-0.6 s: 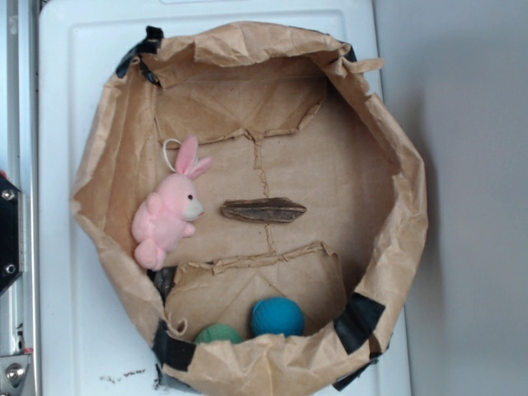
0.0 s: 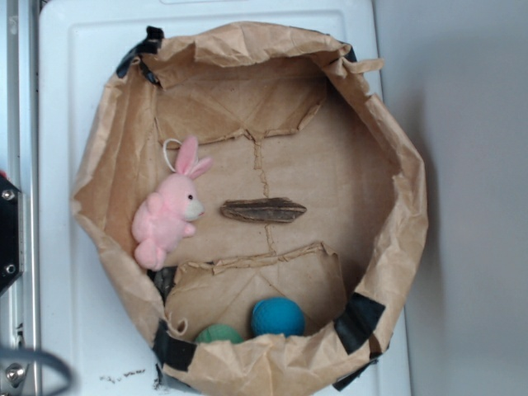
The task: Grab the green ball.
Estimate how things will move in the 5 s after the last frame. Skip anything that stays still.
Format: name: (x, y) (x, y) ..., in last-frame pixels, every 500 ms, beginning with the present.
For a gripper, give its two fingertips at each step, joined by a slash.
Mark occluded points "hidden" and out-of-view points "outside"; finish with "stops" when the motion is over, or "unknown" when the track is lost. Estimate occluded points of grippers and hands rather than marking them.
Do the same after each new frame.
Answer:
black robot gripper: outside outside (241, 219)/(338, 219) (230, 213)/(325, 213) (219, 208)/(312, 208) (178, 201)/(270, 201) (142, 217)/(229, 220) (141, 232)/(224, 241) (153, 247)/(236, 253) (162, 272)/(247, 275) (176, 296)/(258, 299)

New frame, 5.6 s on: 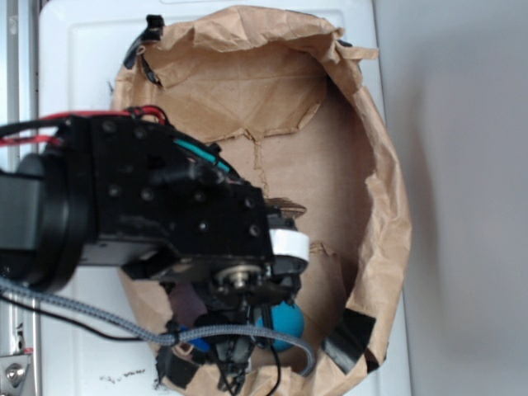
green ball: hidden hidden hidden hidden hidden hidden (289, 340) (292, 327) (291, 329) (297, 330) (304, 329)
blue ball: (278, 325) (275, 324) (272, 322) (270, 321) hidden hidden hidden (332, 167) hidden (300, 177) (305, 182)
black robot gripper: (197, 308)/(276, 312) (213, 313)/(290, 317) (229, 318)/(304, 323) (247, 316)/(321, 321) (272, 284)/(349, 287) (297, 252)/(377, 253) (292, 235)/(375, 236) (241, 241)/(325, 244) (235, 271)/(320, 273) (245, 300)/(329, 303) (258, 316)/(337, 320)

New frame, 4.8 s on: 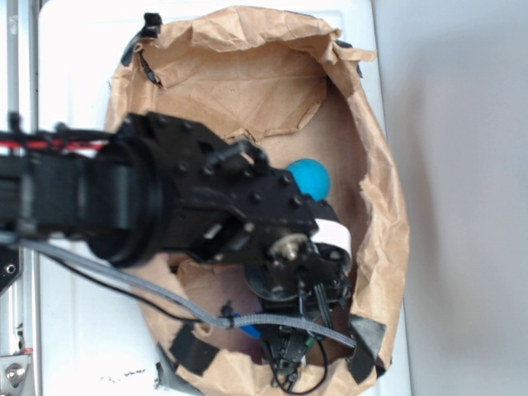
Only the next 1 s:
black robot gripper: (254, 310)/(336, 314) (264, 324)/(338, 329) (268, 314)/(327, 320)

